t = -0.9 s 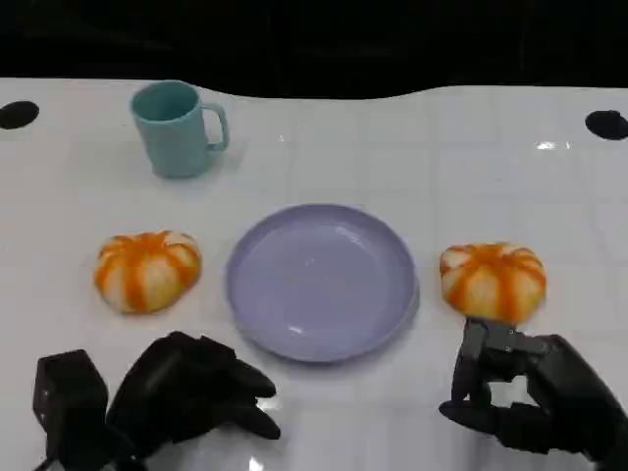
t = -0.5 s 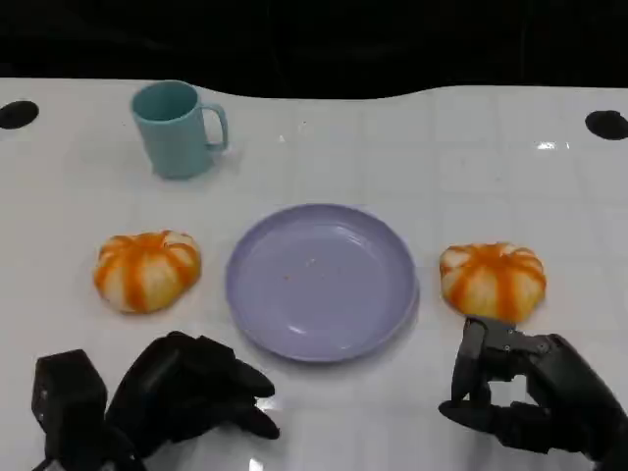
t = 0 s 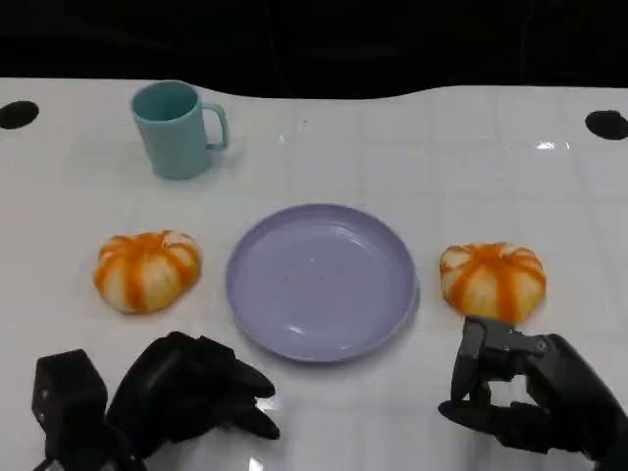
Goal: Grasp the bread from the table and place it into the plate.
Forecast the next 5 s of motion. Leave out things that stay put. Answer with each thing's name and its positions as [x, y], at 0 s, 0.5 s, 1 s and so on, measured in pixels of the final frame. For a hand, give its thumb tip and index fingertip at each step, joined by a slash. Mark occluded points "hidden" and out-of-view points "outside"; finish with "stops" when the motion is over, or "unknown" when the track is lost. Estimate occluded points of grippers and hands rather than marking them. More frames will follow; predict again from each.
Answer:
orange-striped bread bun: [493, 284] [493, 284] [493, 284] [493, 284] [493, 284] [493, 284] [490, 281] [486, 265] [451, 255] [399, 257] [346, 258]
left robot hand: [279, 435]/[275, 392] [279, 435]/[276, 392] [284, 436]/[279, 392] [284, 436]/[279, 392] [282, 436]/[278, 392] [281, 438]/[277, 394] [283, 442]/[278, 399] [284, 444]/[279, 400] stops
right robot hand: [437, 407]/[455, 402] [451, 386]/[432, 333] [476, 371]/[451, 273] [486, 351]/[458, 239] [482, 337]/[452, 232] [484, 338]/[457, 243] [476, 326]/[458, 255] [469, 308]/[456, 251] [438, 300]/[424, 247] [392, 302]/[373, 250] [345, 303]/[321, 253]

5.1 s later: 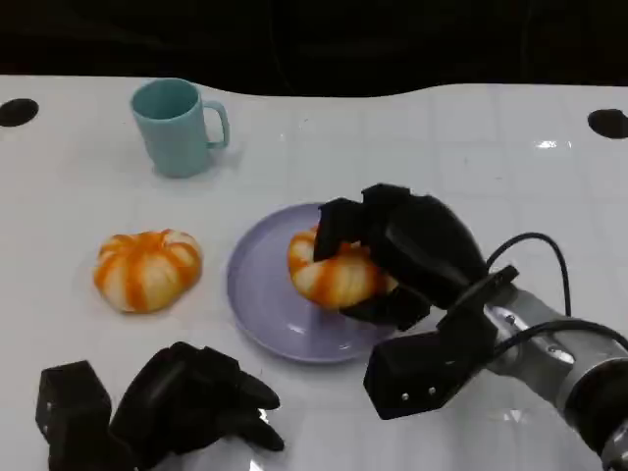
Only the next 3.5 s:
orange-striped bread bun: [341, 266] [336, 288] [328, 291] [330, 310] stops
right robot hand: [339, 310]/[314, 260] [334, 324]/[302, 261] [335, 314]/[300, 227] [344, 312]/[314, 212] [385, 323]/[350, 255] [435, 351]/[438, 342] [464, 392]/[476, 389] [461, 404]/[475, 402]

